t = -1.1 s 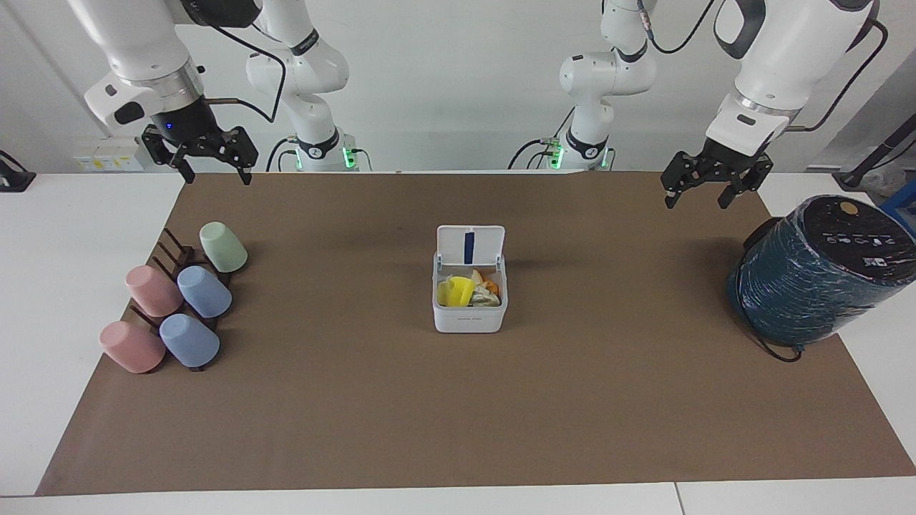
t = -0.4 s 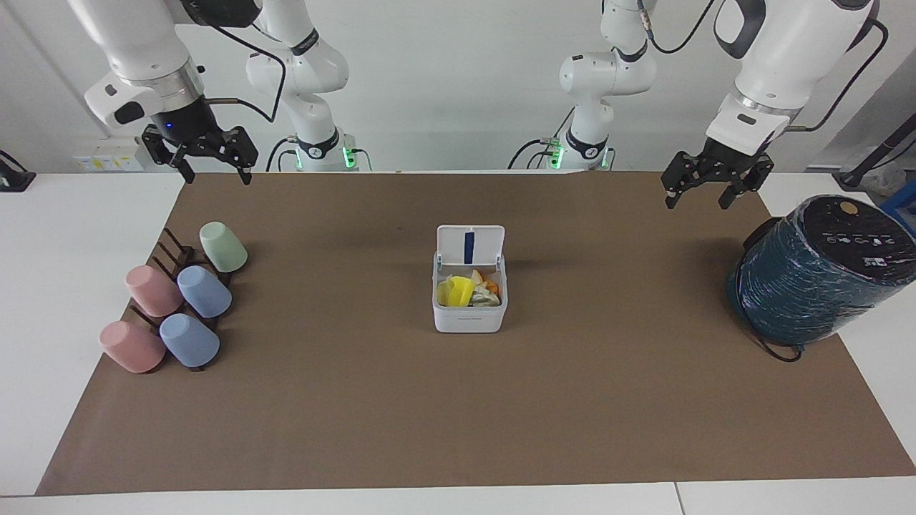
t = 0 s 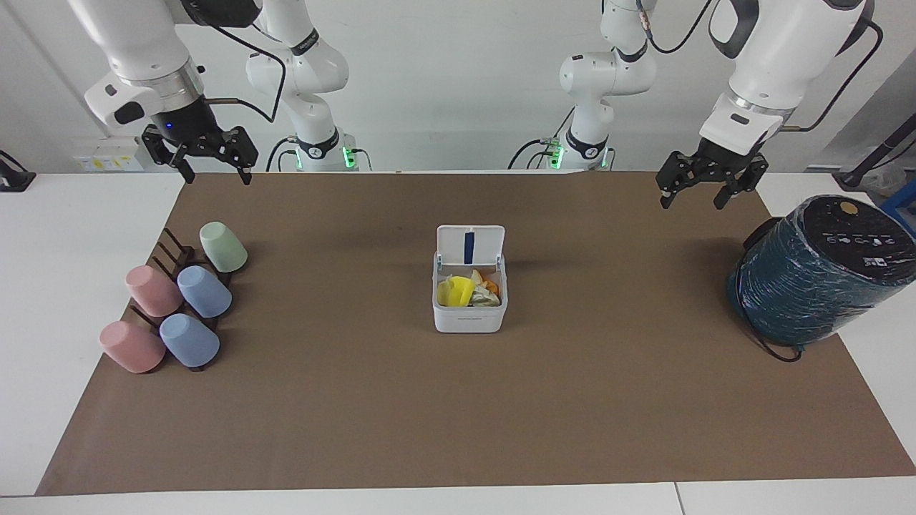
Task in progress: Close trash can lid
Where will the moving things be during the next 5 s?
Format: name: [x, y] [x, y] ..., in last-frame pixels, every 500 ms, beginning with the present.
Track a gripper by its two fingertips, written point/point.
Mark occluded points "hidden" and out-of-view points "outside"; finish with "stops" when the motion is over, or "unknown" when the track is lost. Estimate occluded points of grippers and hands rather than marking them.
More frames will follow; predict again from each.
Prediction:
white trash can lid: [469, 245] [469, 245] [469, 245] [469, 245] [469, 245] [469, 249] [469, 260] [469, 268] [469, 276] stops
robot's left gripper: [665, 204]/[715, 204] [578, 200]/[626, 198] [537, 200]/[554, 198] [507, 202]/[507, 202] [480, 213]/[481, 213] [477, 236]/[477, 236] [484, 264]/[485, 263] [482, 273]/[483, 273] [479, 287]/[479, 287] stops

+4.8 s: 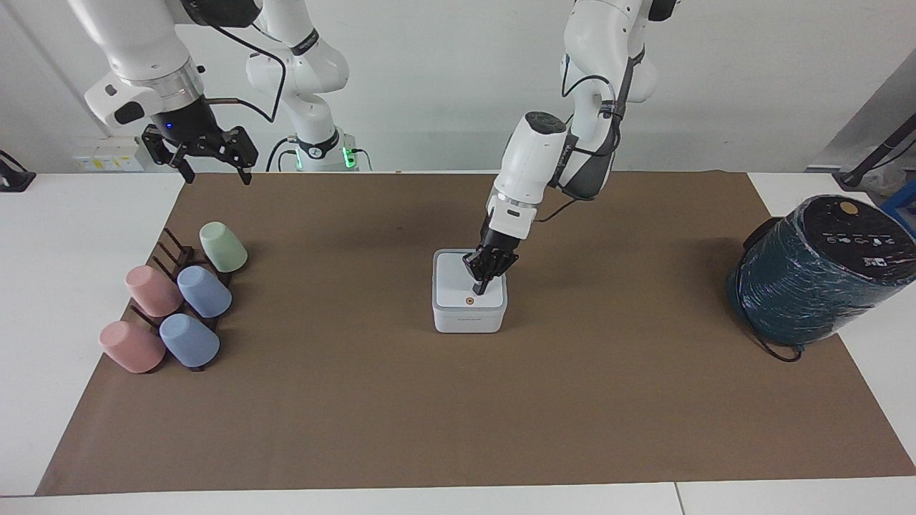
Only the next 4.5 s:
robot's left gripper: [477, 293]/[478, 293] [477, 294]/[478, 294] [488, 292]/[489, 292] [564, 276]/[564, 276] [684, 240]/[685, 240] [702, 220]/[714, 219] [688, 212]/[737, 210] stops

